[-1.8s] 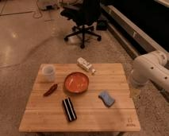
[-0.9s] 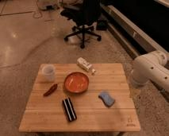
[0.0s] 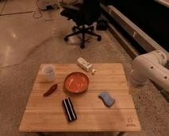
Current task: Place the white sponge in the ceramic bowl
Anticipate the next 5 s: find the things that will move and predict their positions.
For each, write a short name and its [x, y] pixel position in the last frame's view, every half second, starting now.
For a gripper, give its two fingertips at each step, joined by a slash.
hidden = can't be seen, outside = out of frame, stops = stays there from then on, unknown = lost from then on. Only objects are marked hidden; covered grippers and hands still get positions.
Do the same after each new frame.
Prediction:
robot's right gripper: [129, 94]/[126, 83] [128, 94]/[125, 83] [125, 93]/[122, 82] [124, 92]/[121, 82] [125, 93]/[121, 82] [124, 92]/[120, 81] [125, 93]/[120, 82] [124, 93]/[120, 83] [124, 92]/[119, 82] [124, 92]/[120, 81] [121, 91]/[117, 81]

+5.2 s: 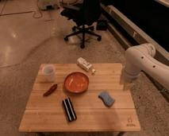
robot's right gripper: [124, 91]/[118, 81] [120, 91]/[115, 81] [121, 92]/[115, 83] [118, 94]/[112, 84] [117, 93]/[111, 84] [117, 94]/[110, 85] [116, 96]/[109, 88] [113, 93]/[106, 86] [111, 94]/[104, 86] [114, 94]/[106, 87] [114, 95]/[106, 88]

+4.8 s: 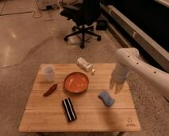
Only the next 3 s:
robot's right gripper: [115, 94]/[108, 87] [109, 94]/[102, 87] [109, 94]/[102, 87] [108, 94]/[100, 88] [108, 96]/[100, 89] [109, 96]/[100, 89] [111, 99]/[98, 87]

